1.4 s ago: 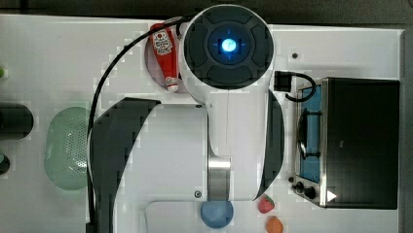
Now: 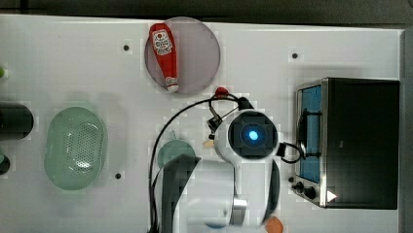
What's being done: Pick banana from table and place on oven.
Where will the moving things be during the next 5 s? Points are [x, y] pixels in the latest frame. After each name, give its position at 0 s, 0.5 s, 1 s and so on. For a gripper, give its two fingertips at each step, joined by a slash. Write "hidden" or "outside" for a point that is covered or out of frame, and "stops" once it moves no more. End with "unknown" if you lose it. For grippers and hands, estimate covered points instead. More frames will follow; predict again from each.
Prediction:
peeled yellow banana: [222, 141] [222, 141] [222, 141] [228, 141] [230, 137] [229, 125] [254, 112] [307, 122] hidden hidden hidden
gripper: [237, 159]/[218, 131] [238, 149]/[222, 125] [234, 150]/[219, 128] [236, 152]/[227, 139] [235, 148]/[229, 139] [233, 134]/[226, 124] [265, 124]/[255, 109] [329, 140]/[320, 127] [371, 171]/[363, 158] [371, 159]/[361, 146] [376, 159]/[355, 135]

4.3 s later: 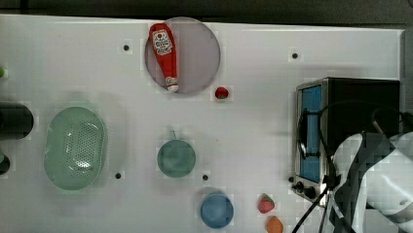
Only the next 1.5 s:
gripper: [370, 165]/[361, 153] [371, 156]/[354, 135] [369, 162]/[343, 135] [284, 133]/[254, 106]

